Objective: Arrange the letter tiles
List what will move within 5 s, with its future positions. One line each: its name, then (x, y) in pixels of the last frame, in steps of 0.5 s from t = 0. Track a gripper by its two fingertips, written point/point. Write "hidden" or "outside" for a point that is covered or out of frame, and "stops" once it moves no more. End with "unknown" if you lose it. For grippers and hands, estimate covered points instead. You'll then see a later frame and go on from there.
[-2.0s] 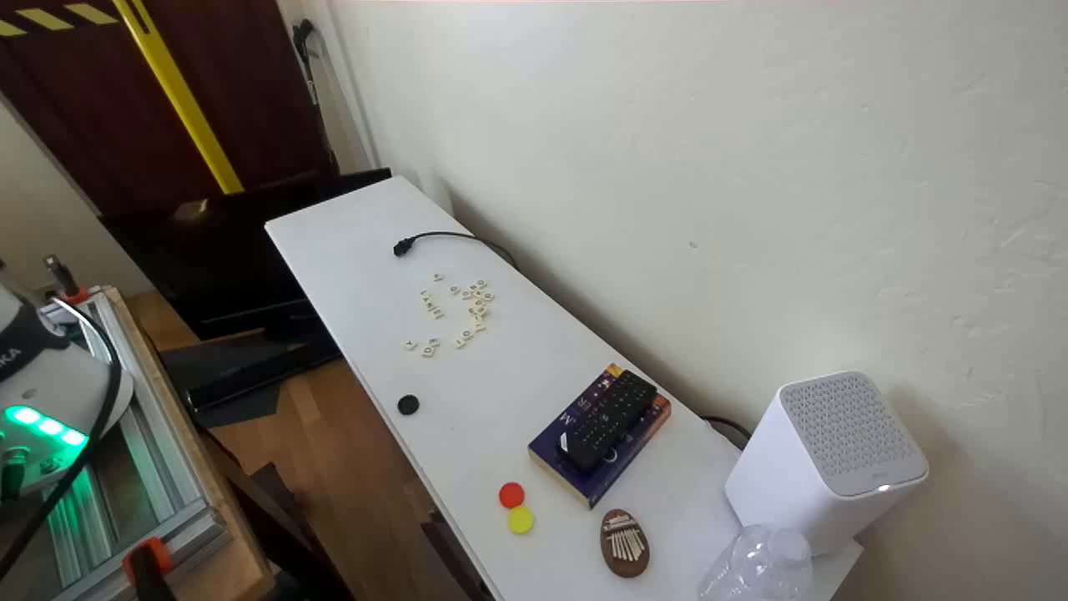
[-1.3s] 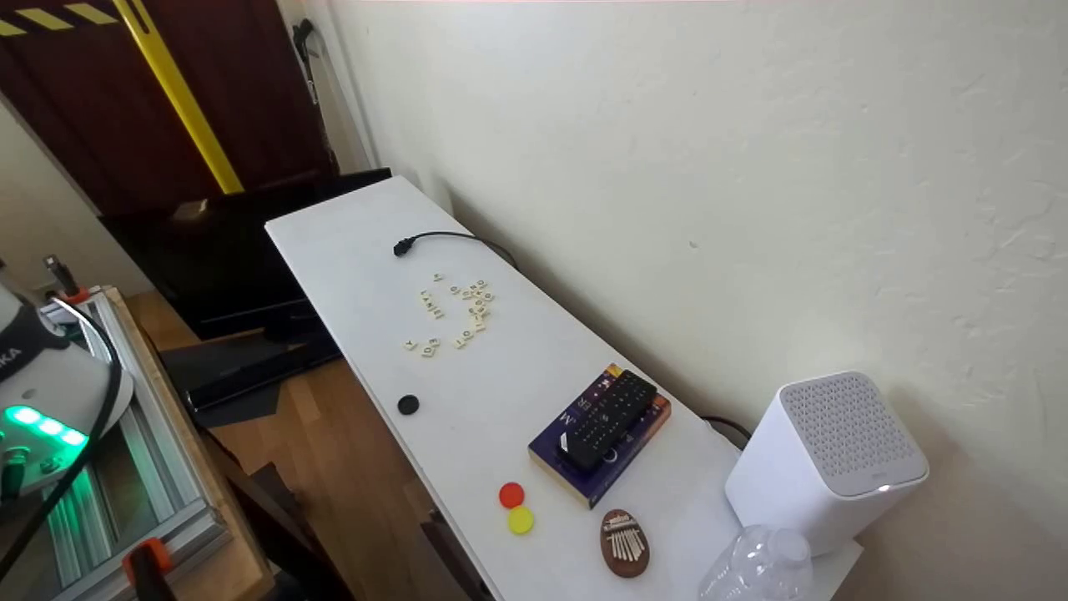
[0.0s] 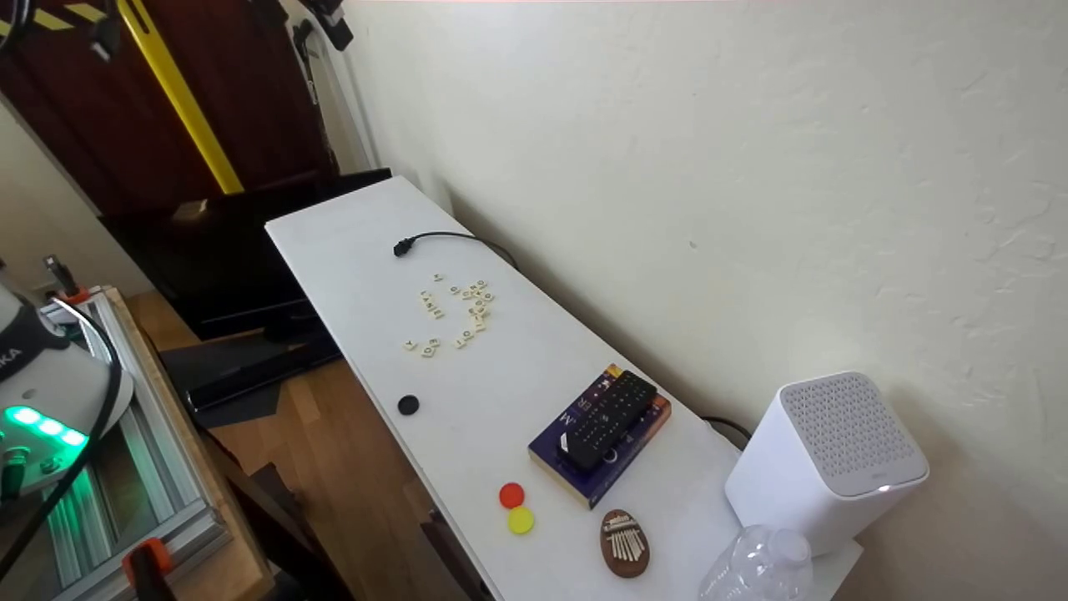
gripper: (347, 43)/(288, 24) (362, 115)/(304, 85) (377, 160)/(326, 128) (388, 183)/(343, 151) (391, 185)/(347, 152) (413, 202)/(375, 170) (405, 214)/(376, 179) (398, 219)/(376, 182) (396, 233)/(386, 196) (402, 253)/(394, 218) (422, 271)/(408, 240)

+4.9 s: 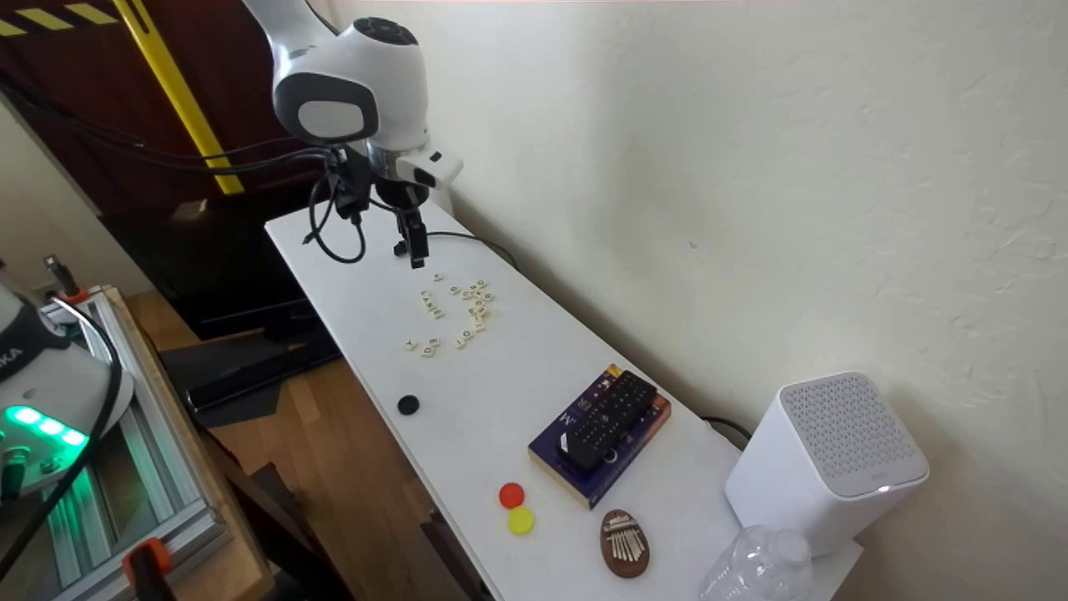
gripper: (417, 266)/(405, 233) (428, 284)/(415, 261) (428, 292)/(424, 285) (426, 298)/(426, 298) (431, 301)/(431, 300) (432, 302)/(432, 302) (444, 299)/(443, 298) (441, 293)/(441, 293) (428, 301)/(428, 300) stops

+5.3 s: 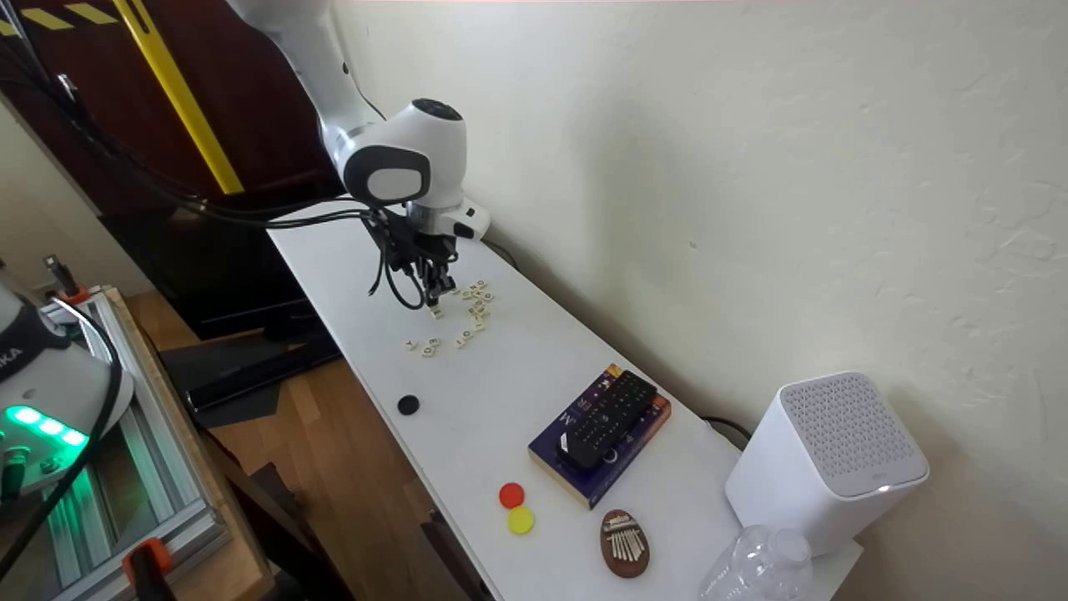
gripper: (431, 304)/(431, 304) (436, 300)/(436, 300) (439, 296)/(439, 296) (431, 298)/(431, 298) (425, 303)/(424, 303) (424, 307)/(424, 307) (425, 308)/(425, 307) (432, 304)/(432, 303) (437, 300)/(437, 300) (446, 286)/(446, 286) (431, 290)/(431, 290)

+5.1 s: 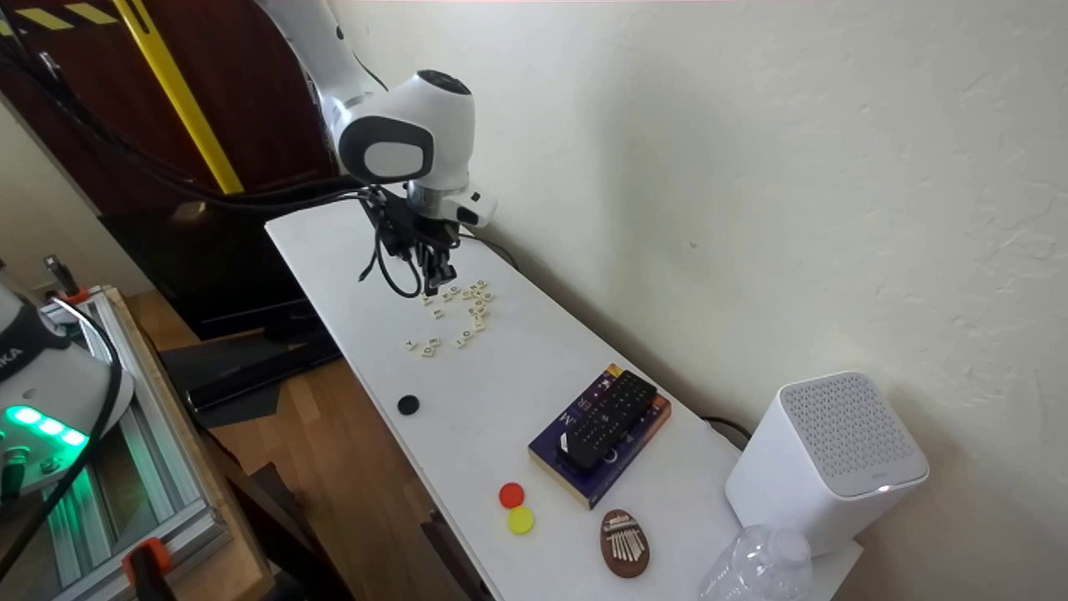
cream letter tile: (434, 342) (434, 342) (434, 342) (434, 342) (434, 342) (434, 342) (433, 341) (424, 334) (419, 328) (423, 323) (427, 317)
gripper: (431, 295)/(431, 295) (437, 304)/(437, 304) (429, 321)/(429, 321) (423, 330)/(423, 330) (429, 338)/(429, 338) (428, 342)/(428, 342) (427, 341)/(427, 340) (418, 330)/(418, 330) (415, 327)/(415, 326) (411, 321)/(411, 320) (415, 314)/(416, 314)

